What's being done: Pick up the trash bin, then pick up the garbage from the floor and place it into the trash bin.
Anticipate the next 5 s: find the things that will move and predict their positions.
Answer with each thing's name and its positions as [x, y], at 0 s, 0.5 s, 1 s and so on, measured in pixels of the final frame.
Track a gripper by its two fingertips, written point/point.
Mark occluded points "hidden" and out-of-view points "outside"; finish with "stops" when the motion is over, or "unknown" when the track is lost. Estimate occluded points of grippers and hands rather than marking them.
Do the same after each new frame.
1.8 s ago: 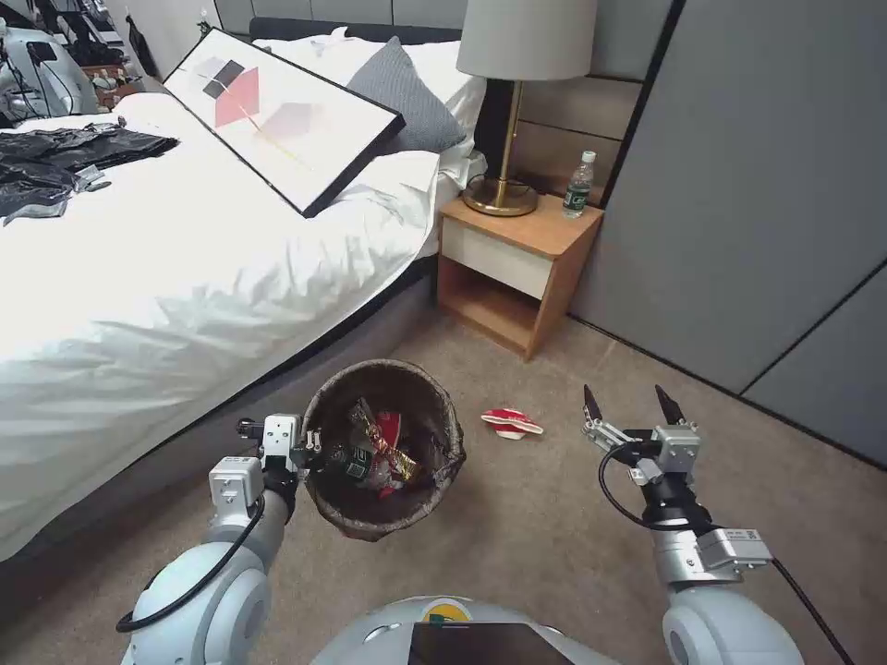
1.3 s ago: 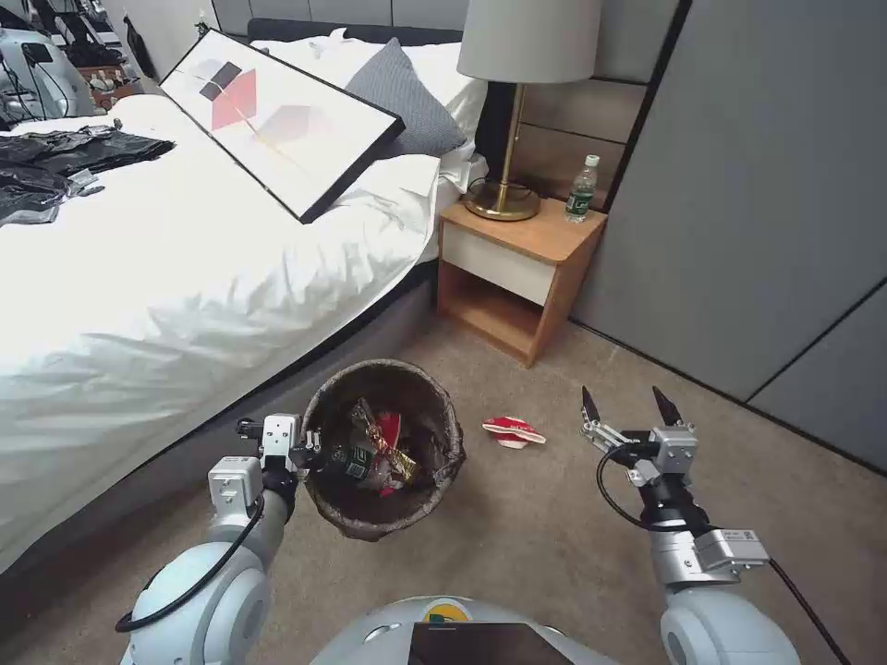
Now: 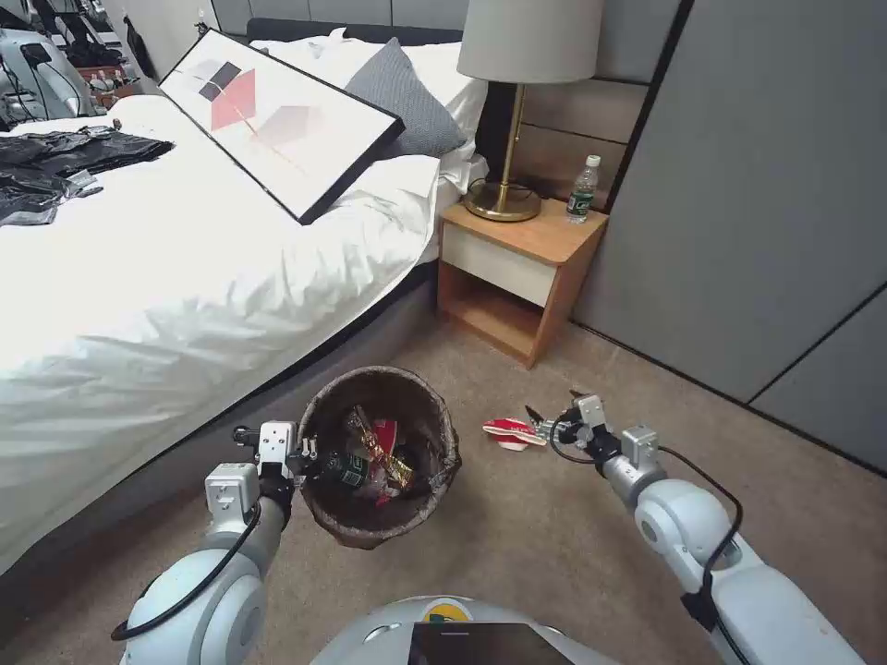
flattened red and white paper cup: [514, 434] [514, 434] [514, 434] [514, 434] [514, 434] [514, 434] [514, 434] [513, 434] [513, 431] [524, 412] [532, 373]
robot's right gripper: [572, 392]/[528, 406] [568, 427]/[531, 445] [568, 424]/[534, 440] [550, 427]/[519, 448] [551, 426]/[520, 448] [544, 428]/[515, 451] [537, 423]/[509, 446] [522, 428]/[507, 440] [518, 433]/[517, 434] [532, 415]/[531, 416] [539, 372]/[538, 372]

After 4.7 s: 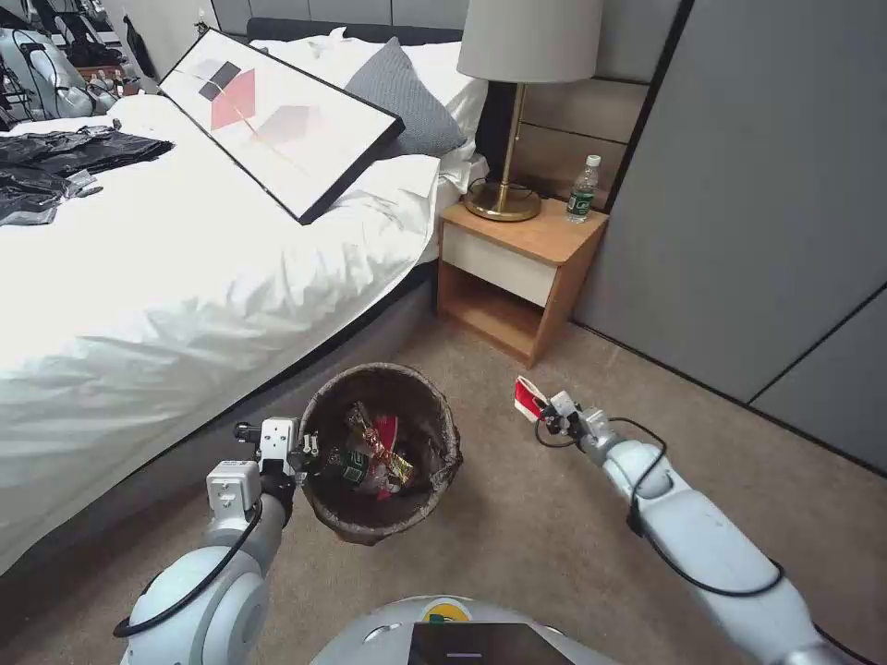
flattened red and white paper cup: [531, 400] [519, 352] [478, 326] [427, 353] [382, 399] [387, 465] [390, 477] stops
robot's right gripper: [538, 400]/[537, 400] [533, 351]/[532, 351] [490, 319]/[489, 320] [426, 357]/[426, 358] [385, 400]/[384, 402] [383, 410]/[374, 425] [397, 390]/[366, 443] [444, 330]/[398, 379] [532, 301]/[478, 325] [619, 341]/[558, 353] [662, 379]/[593, 380]

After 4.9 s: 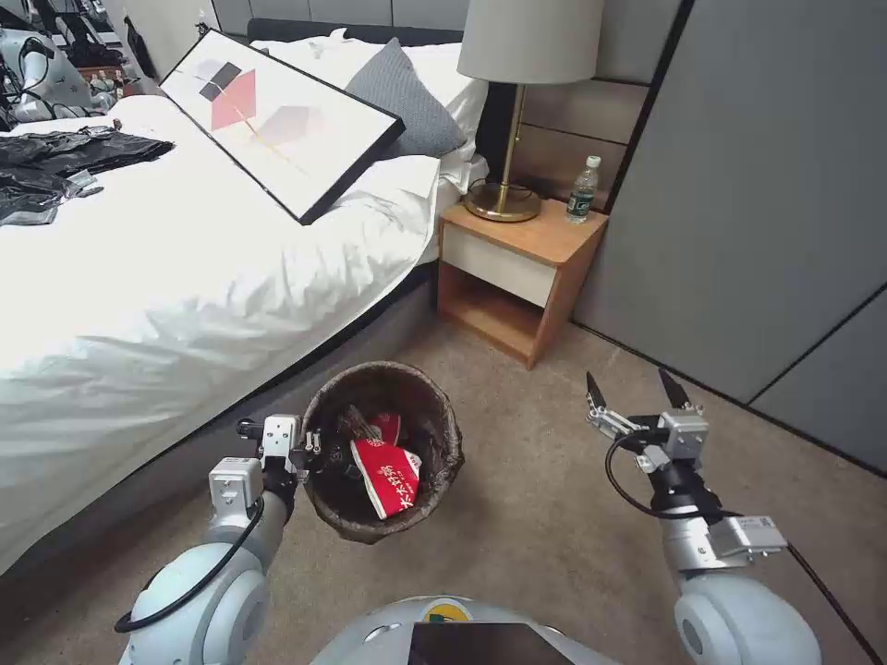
crumpled brown paper bag: hidden hidden hidden hidden hidden hidden [467, 459] [495, 462] [519, 469] [528, 472] [532, 474]
robot's right gripper: [656, 370]/[588, 373] [667, 394]/[596, 394] [665, 393]/[594, 393] [664, 392]/[593, 392] [663, 391]/[593, 392] [662, 392]/[593, 392] [661, 392]/[592, 392] [660, 393]/[592, 392] [661, 393]/[593, 393] [664, 394]/[597, 394] [630, 406]/[573, 410]

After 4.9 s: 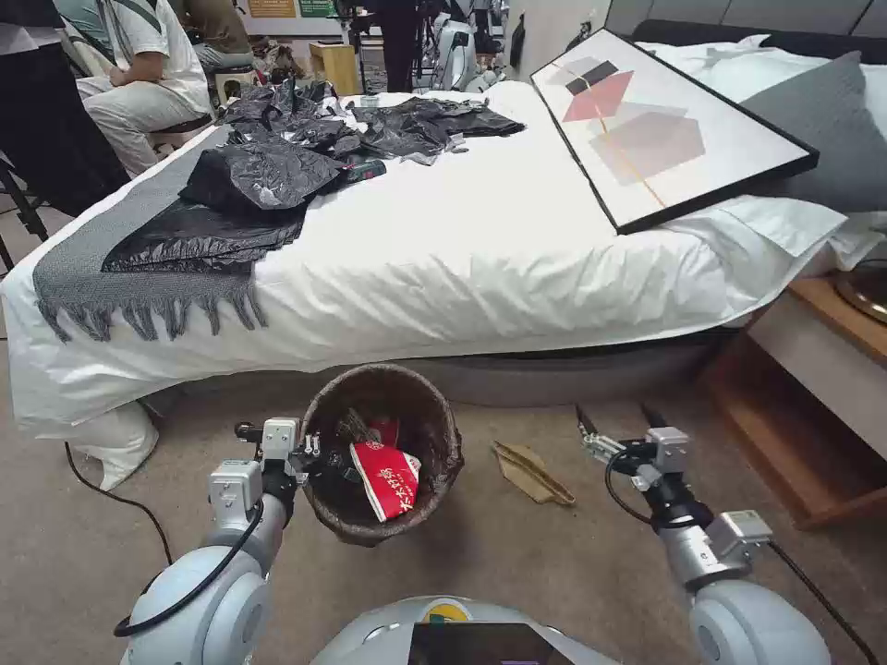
crumpled brown paper bag: [532, 474] [532, 474] [532, 474] [532, 474] [532, 474] [532, 474] [531, 473] [529, 471] [538, 455] [556, 429] [549, 366]
robot's right gripper: [640, 404]/[581, 407] [583, 427]/[536, 441] [560, 442]/[521, 457] [557, 458]/[520, 470] [556, 465]/[520, 477] [553, 459]/[517, 471] [541, 467]/[517, 475] [529, 473]/[524, 475] [534, 473]/[533, 473] [558, 424]/[558, 424] [553, 366]/[552, 366]

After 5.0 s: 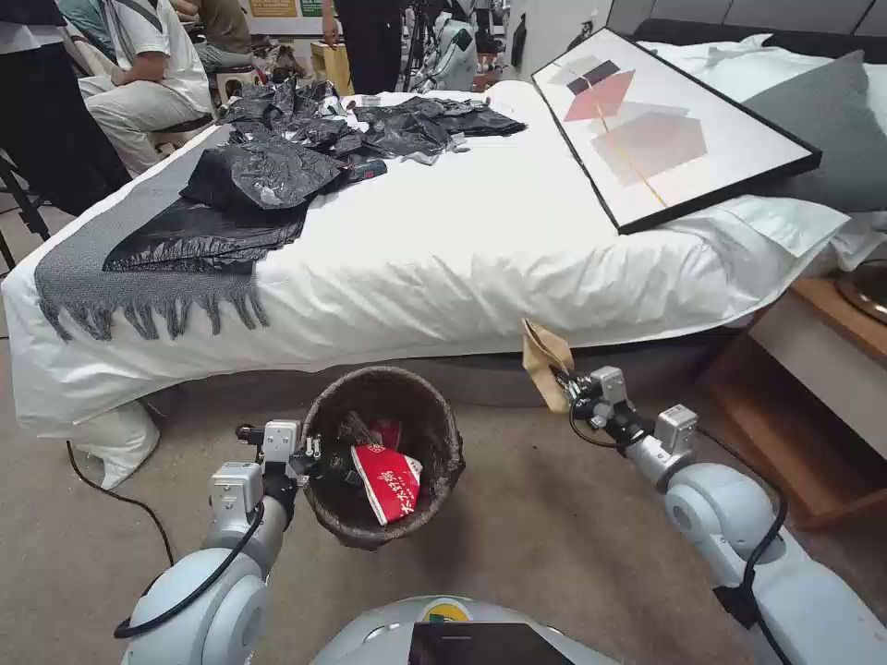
crumpled brown paper bag: [549, 366] [478, 342] [426, 365] [389, 399] [392, 439] [400, 442] stops
robot's right gripper: [553, 366]/[552, 366] [485, 345]/[484, 345] [433, 360]/[433, 360] [395, 403]/[395, 403] [391, 413]/[378, 430] [411, 385]/[374, 427] [483, 320]/[433, 351] [586, 335]/[530, 352] [638, 385]/[574, 391] stops

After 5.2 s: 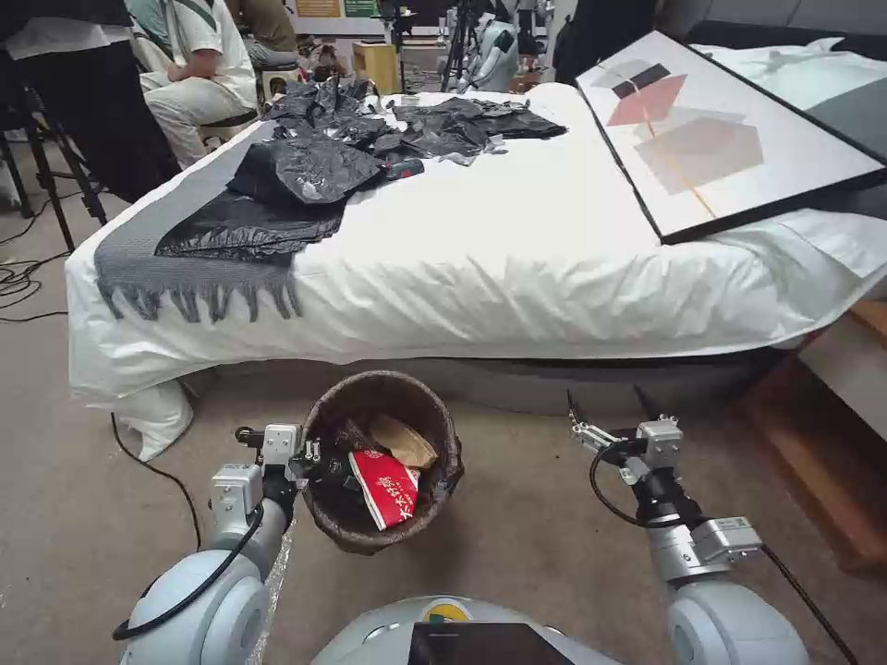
robot's right gripper: [634, 389]/[571, 393] [633, 390]/[570, 394] [632, 390]/[570, 395] [632, 391]/[570, 395] [632, 392]/[570, 396] [633, 392]/[571, 396] [633, 394]/[571, 398] [632, 395]/[571, 399] [634, 409]/[578, 416] [604, 424]/[559, 439] [596, 441]/[558, 459]

